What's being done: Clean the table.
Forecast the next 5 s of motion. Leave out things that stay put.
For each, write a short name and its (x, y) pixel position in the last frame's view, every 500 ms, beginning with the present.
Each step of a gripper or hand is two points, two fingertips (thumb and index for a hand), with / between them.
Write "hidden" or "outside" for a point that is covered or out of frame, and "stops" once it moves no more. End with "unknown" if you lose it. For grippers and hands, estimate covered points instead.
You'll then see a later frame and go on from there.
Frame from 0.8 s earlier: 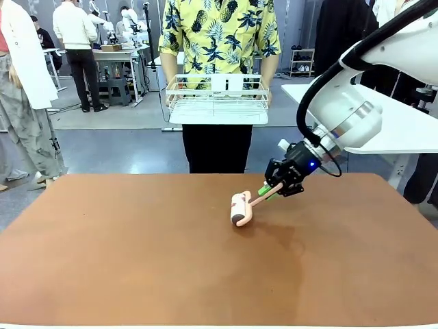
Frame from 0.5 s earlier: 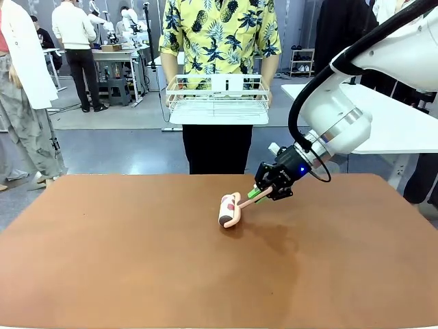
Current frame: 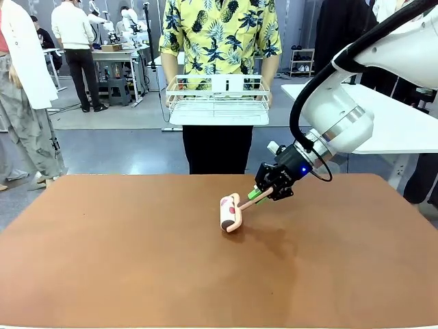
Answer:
pink lint roller: (239, 209) (248, 190) (304, 169) (349, 151) (353, 151) (356, 150) stops
white wire dish rack: (218, 101) (220, 101) (222, 101) (223, 102) (225, 106) (226, 110) (225, 119) (217, 150) (215, 180) (215, 192) (215, 192)
human hand on the left: (177, 85)/(169, 104) (178, 86)/(170, 104) (179, 86)/(172, 105) (180, 87)/(173, 106) (182, 91)/(175, 109) (185, 94)/(176, 112) (181, 102)/(174, 120) (161, 129)/(155, 148) (151, 151)/(145, 168) (156, 156)/(152, 169) (177, 153)/(175, 164)
human hand on the right: (263, 86)/(268, 104) (265, 86)/(270, 105) (266, 86)/(271, 105) (268, 88)/(273, 106) (271, 92)/(275, 111) (274, 97)/(278, 116) (275, 105)/(280, 122) (277, 128)/(283, 143) (283, 148)/(291, 165) (286, 157)/(292, 171) (286, 155)/(289, 167)
robot's right gripper: (256, 203)/(251, 199) (268, 178)/(264, 175) (320, 146)/(313, 144) (371, 134)/(363, 133) stops

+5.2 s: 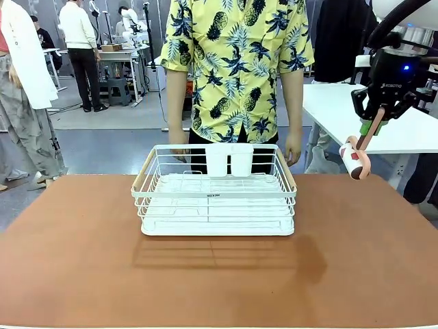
pink lint roller: (359, 150) (359, 150) (353, 145) (349, 151) (343, 161) (339, 175) (337, 182) (335, 188) (335, 192) (337, 197) (337, 197)
human hand on the right: (287, 155)/(288, 165) (279, 151)/(280, 162) (261, 152)/(261, 163) (257, 152)/(258, 164) stops
robot's right gripper: (373, 134)/(365, 133) (373, 134)/(365, 133) (365, 129)/(357, 127) (357, 142)/(353, 138) (353, 155)/(351, 149) (346, 171)/(345, 166) (344, 179)/(343, 173) (346, 184)/(342, 167) (356, 187)/(345, 163) (358, 165)/(343, 142) (358, 165)/(344, 142)

